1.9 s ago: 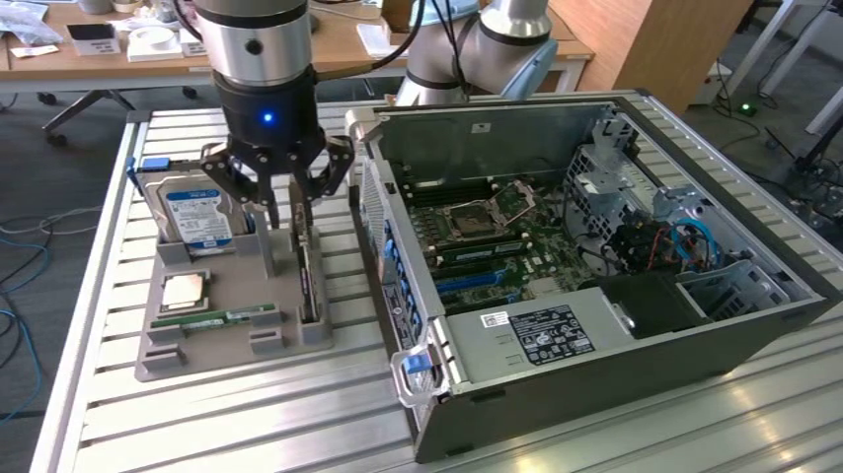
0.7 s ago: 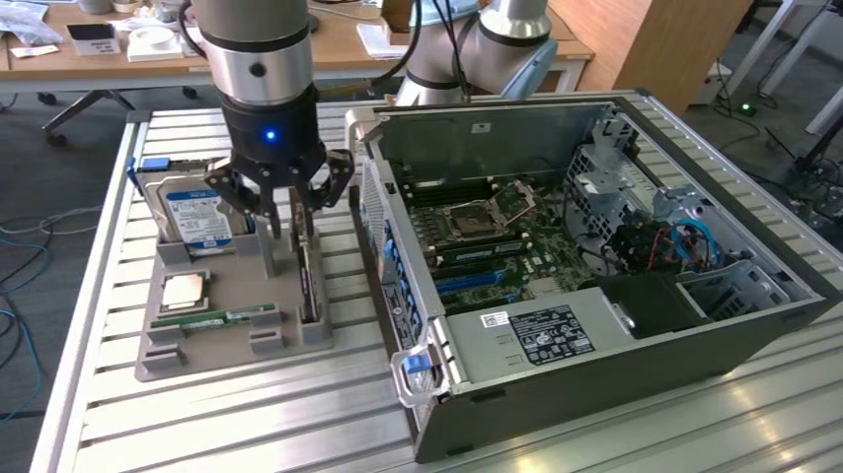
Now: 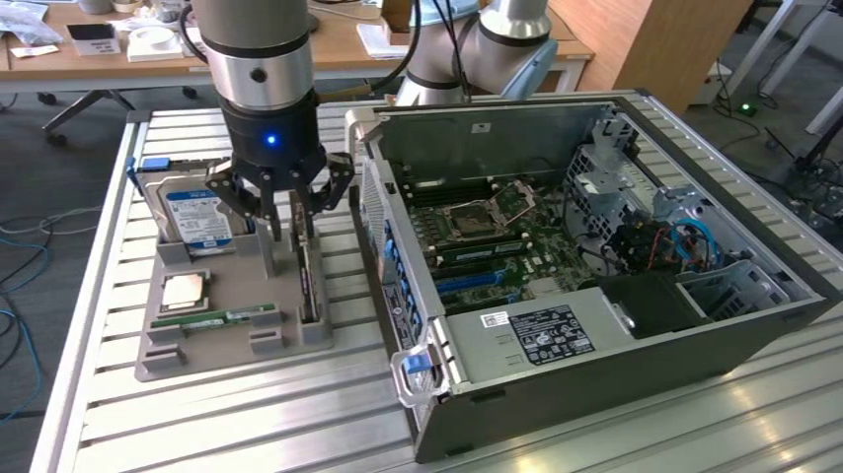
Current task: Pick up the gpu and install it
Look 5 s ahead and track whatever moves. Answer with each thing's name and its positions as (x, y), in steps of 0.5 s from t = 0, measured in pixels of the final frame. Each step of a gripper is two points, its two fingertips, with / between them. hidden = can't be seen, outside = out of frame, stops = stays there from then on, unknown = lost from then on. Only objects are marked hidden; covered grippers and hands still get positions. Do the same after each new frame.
gripper: (311, 233)/(282, 236) (312, 233)/(283, 236) (315, 233)/(286, 236) (315, 236)/(286, 239) (316, 239)/(287, 242) (316, 240)/(287, 243) (318, 240)/(289, 243) (318, 243)/(290, 246) (319, 247)/(291, 250) (319, 251)/(291, 254) (320, 254)/(292, 257)

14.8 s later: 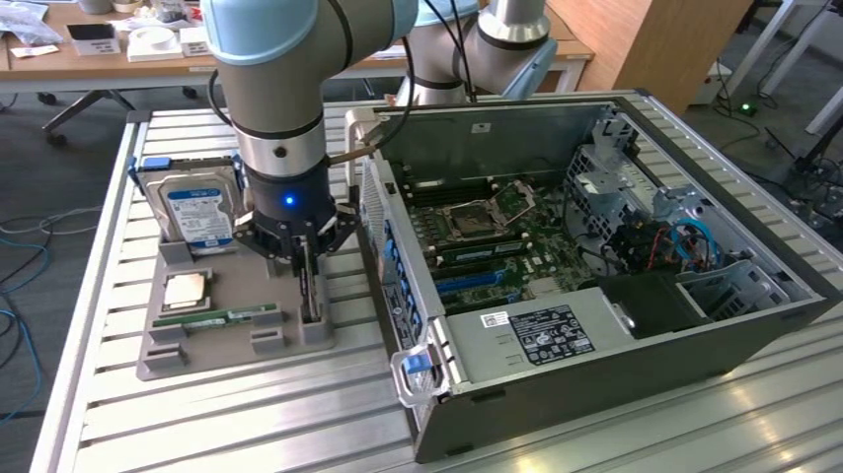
graphics card: (306, 268) (306, 268) (306, 268) (306, 268) (307, 268) (307, 267) (307, 265) (306, 261) (305, 256) (304, 251) (302, 244)
gripper: (315, 269)/(301, 271) (315, 269)/(301, 271) (315, 269)/(301, 271) (315, 269)/(301, 271) (314, 269)/(301, 271) (315, 269)/(301, 271) (314, 266)/(301, 269) (314, 263)/(300, 265) (313, 258)/(299, 260) (312, 253)/(299, 255) (312, 247)/(297, 249)

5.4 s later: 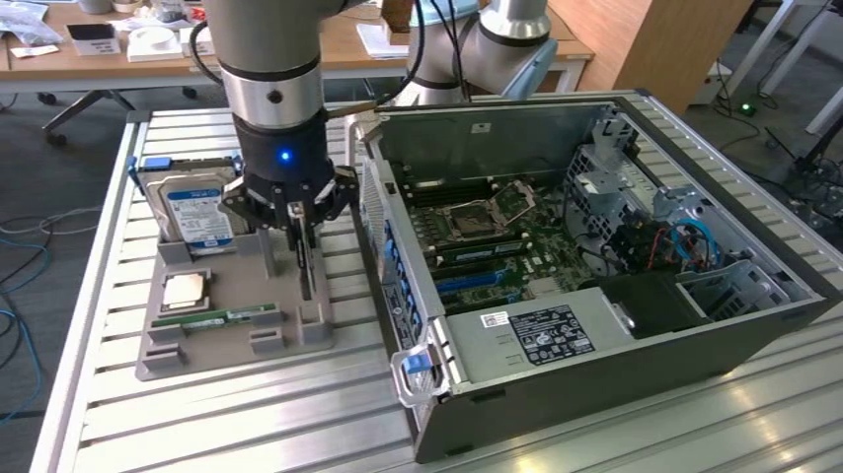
graphics card: (302, 239) (300, 233) (299, 227) (298, 221) (297, 215) (296, 209) (296, 202) (295, 196) (294, 188) (293, 179) (292, 170)
gripper: (311, 242)/(297, 244) (310, 236)/(296, 238) (310, 232)/(295, 234) (309, 226)/(294, 229) (308, 221)/(293, 223) (308, 216)/(292, 218) (307, 211)/(292, 213) (306, 205)/(291, 207) (306, 198)/(289, 200) (305, 191)/(288, 193) (304, 183)/(287, 185)

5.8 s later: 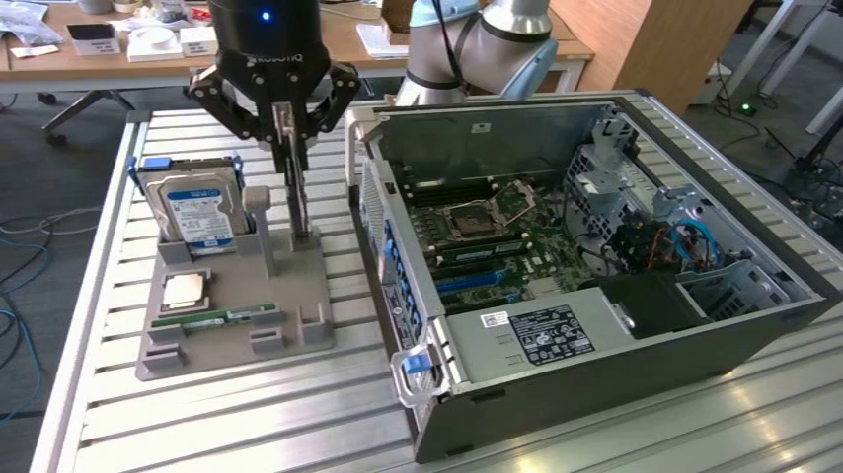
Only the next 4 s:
graphics card: (290, 156) (289, 148) (288, 139) (287, 130) (290, 128) (293, 128) (296, 127) stops
gripper: (302, 167)/(284, 168) (301, 157)/(283, 159) (300, 150)/(282, 152) (299, 145)/(281, 147) (299, 144)/(281, 146) (300, 144)/(282, 145) (303, 144)/(285, 145) (308, 143)/(290, 145) (314, 143)/(296, 144)

